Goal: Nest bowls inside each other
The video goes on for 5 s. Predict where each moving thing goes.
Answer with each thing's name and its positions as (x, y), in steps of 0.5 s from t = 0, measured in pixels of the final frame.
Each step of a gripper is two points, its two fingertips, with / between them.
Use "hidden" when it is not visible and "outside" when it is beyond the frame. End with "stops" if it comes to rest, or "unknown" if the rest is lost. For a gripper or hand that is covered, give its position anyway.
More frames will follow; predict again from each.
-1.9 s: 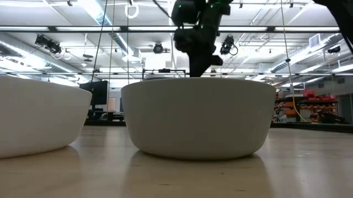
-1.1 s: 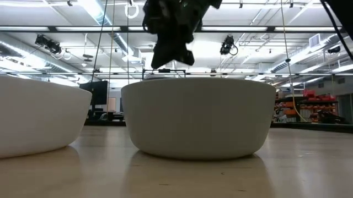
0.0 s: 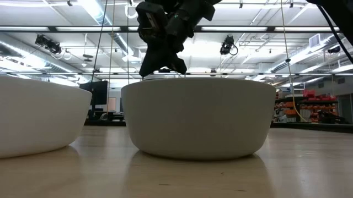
robot's left gripper: outside outside outside outside outside (8, 27)/(9, 24) (9, 70)/(11, 67) (1, 98)/(4, 96) (24, 85)/(27, 82) (19, 89)/(23, 87) (12, 101)/(16, 98)
robot's right gripper: (142, 73)/(142, 73) (146, 75)/(146, 75) (146, 86)/(146, 86) (172, 36)/(172, 36) outside outside outside outside outside outside outside

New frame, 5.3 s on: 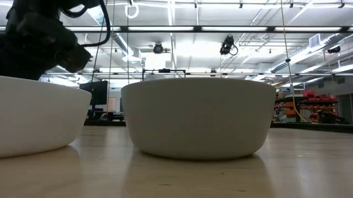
off-white bowl: (20, 117) (35, 117) (46, 59) (107, 8) (151, 12) (159, 42) (167, 68) (171, 81) (171, 86) stops
robot's left gripper: (11, 107)/(14, 105) (13, 111)/(13, 111) (22, 86)/(22, 86) (79, 37)/(79, 37) (125, 31)/(125, 31) (134, 54)/(134, 54) (143, 74)/(143, 74) (144, 84)/(144, 84) (143, 83)/(146, 82) (145, 77)/(151, 74) (157, 23)/(162, 17)

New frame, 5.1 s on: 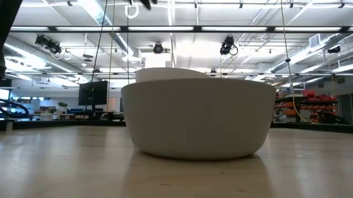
taupe bowl: (198, 118) (198, 118) (198, 118) (198, 118) (198, 118) (198, 118) (208, 118) (225, 118) (242, 119) (249, 119) (253, 119)
robot's left gripper: (150, 12)/(155, 7) outside outside outside outside outside outside outside outside stops
robot's right gripper: outside (240, 9)/(239, 15) (256, 57)/(255, 64) (241, 65)/(242, 73) (242, 73)/(243, 82) (242, 78)/(244, 87) (243, 103)/(245, 111) (246, 113)/(247, 120) (254, 100)/(255, 106) (255, 94)/(256, 99) (260, 93)/(261, 96)

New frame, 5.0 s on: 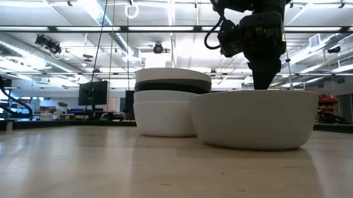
taupe bowl: (253, 119) (255, 119) (255, 119) (265, 117) (265, 99) (234, 65) (204, 30) (190, 51) (179, 74) (175, 73) (173, 73)
robot's right gripper: (260, 93)/(261, 96) (269, 105)/(269, 107) (272, 115)/(273, 117) (272, 118)/(272, 119) (274, 109)/(274, 109) (241, 52)/(241, 52) (214, 47)/(214, 47) (200, 63)/(200, 63) (194, 81)/(194, 81) (190, 82)/(190, 82) (189, 80)/(190, 81)

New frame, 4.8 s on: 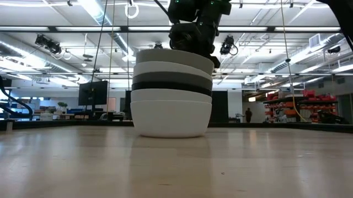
robot's left gripper: outside outside outside outside (133, 17)/(139, 15) (134, 61)/(139, 60) (137, 69)/(140, 68) (135, 70)/(138, 69) (139, 59)/(142, 58) (135, 37)/(138, 36) (124, 35)/(126, 34)
robot's right gripper: (189, 81)/(190, 81) (188, 78)/(191, 81) (191, 58)/(194, 63) (180, 3)/(181, 7) outside outside outside outside outside (201, 45)/(201, 45) (202, 55)/(202, 55)

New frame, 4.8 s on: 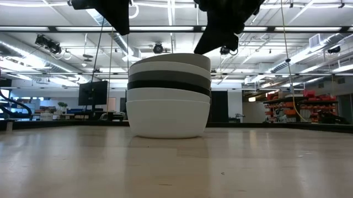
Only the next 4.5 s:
robot's left gripper: (124, 36)/(126, 35) (126, 35)/(128, 34) (131, 33)/(133, 32) (139, 51)/(141, 50) (137, 65)/(139, 65) (148, 57)/(149, 56) outside outside outside outside
robot's right gripper: (198, 56)/(198, 56) (210, 70)/(210, 70) (195, 42)/(195, 42) (205, 24)/(205, 24) (215, 9)/(215, 9) (217, 10)/(217, 10) outside outside outside outside

